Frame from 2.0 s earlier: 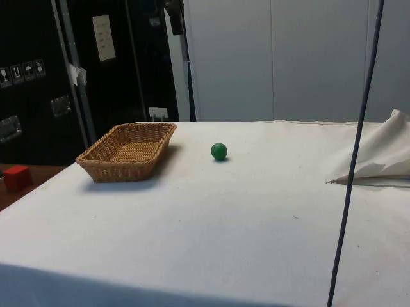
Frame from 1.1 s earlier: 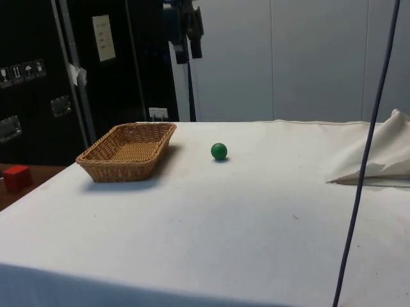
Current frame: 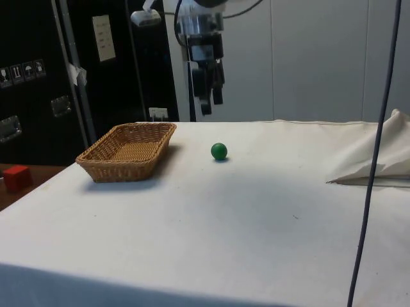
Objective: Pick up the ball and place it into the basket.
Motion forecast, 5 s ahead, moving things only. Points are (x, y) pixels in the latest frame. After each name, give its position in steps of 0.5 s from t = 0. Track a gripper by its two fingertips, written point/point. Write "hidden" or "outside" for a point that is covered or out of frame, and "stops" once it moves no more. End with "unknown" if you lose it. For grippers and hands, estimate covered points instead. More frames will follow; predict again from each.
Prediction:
green ball: (219, 152) (219, 152) (219, 152) (219, 152) (219, 152) (219, 152) (219, 152) (216, 145) (209, 128) (202, 112) (193, 98)
black robot gripper: (207, 114)/(218, 104) (211, 129)/(222, 117) (214, 140)/(223, 127) (215, 150)/(223, 136) (215, 157)/(224, 142) (216, 160)/(223, 147) (217, 160)/(222, 150) (215, 153)/(218, 145) (208, 136)/(211, 128) (200, 120)/(204, 113) (191, 105)/(196, 100)

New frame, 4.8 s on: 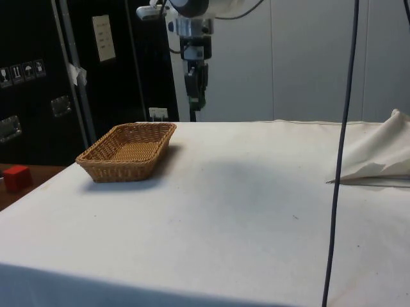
green ball: (197, 102) (186, 91) (169, 93) (149, 106) (142, 119) (136, 133) (133, 144) (143, 144) (152, 144) stops
black robot gripper: (195, 110)/(200, 104) (184, 98)/(189, 93) (167, 100)/(172, 95) (145, 113)/(151, 107) (139, 127)/(145, 121) (134, 141)/(139, 134) (129, 150)/(135, 143) (127, 139)/(139, 130) (126, 128)/(142, 118) (135, 119)/(152, 109) (145, 109)/(162, 101)

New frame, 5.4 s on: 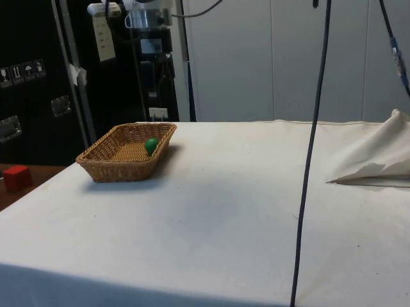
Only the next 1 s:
black robot gripper: (154, 102)/(171, 95) (167, 104)/(183, 99) (179, 108)/(193, 101)

